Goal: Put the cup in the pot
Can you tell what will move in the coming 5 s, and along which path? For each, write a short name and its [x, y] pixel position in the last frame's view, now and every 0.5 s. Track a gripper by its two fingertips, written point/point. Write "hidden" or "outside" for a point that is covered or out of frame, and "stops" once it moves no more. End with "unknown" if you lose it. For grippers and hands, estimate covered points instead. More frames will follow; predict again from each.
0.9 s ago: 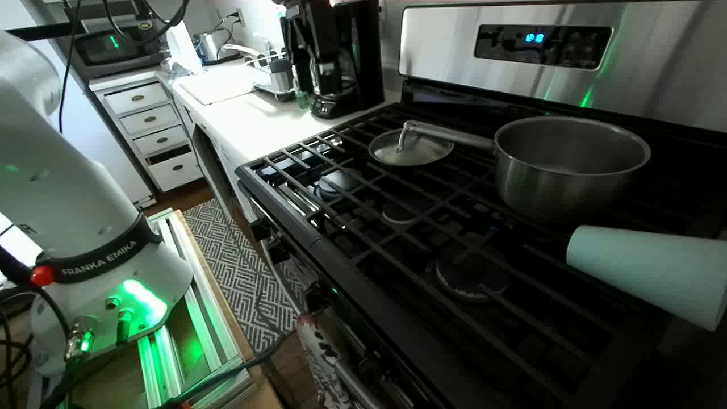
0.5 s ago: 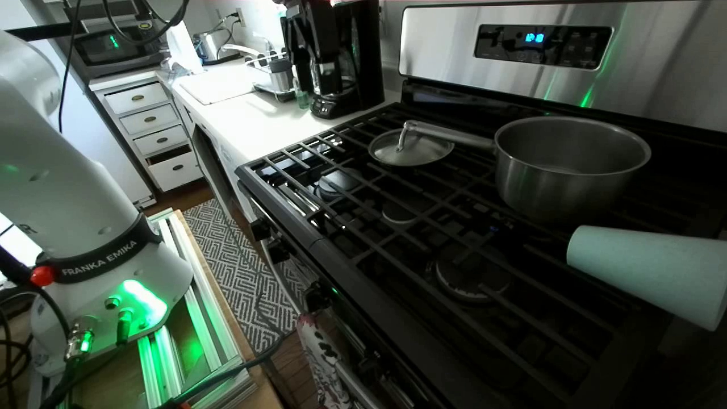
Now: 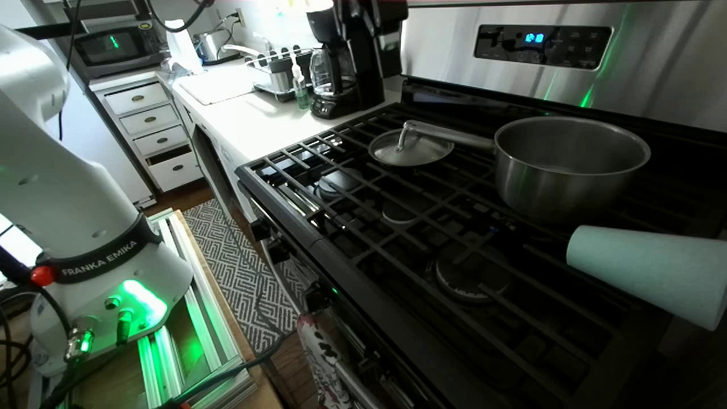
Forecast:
gripper: [392, 75]/[367, 73] [473, 113]/[433, 91] [561, 138]/[493, 112] [703, 204]/[581, 162] outside/[611, 180] outside/[612, 225] outside/[627, 235] outside/[629, 241] outside/[623, 240] outside/[623, 230] [712, 275]/[612, 228]

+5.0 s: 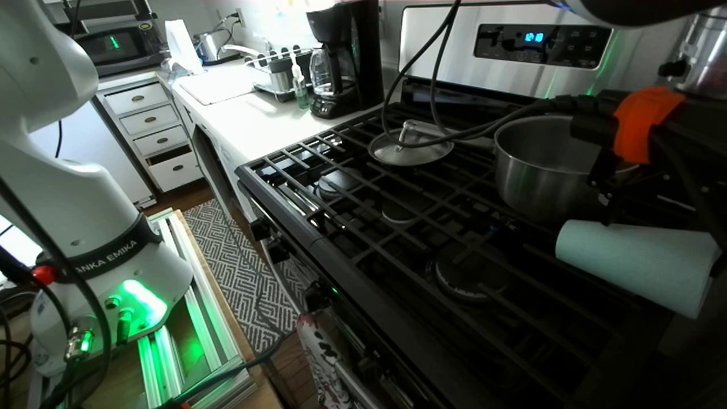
light teal cup: [641, 262] [642, 252] [644, 241] [646, 228] [651, 202] [657, 176] [629, 143] [592, 109] [571, 98] [574, 120] [577, 143]
gripper: [712, 275]/[612, 228] [701, 279]/[610, 231] [656, 249]/[612, 220] [624, 217]/[615, 211] [600, 215]/[594, 213] [612, 178]/[605, 177] [618, 86]/[610, 88] [542, 64]/[536, 66] [536, 108]/[531, 109] [544, 130]/[539, 130] [556, 146]/[538, 146]

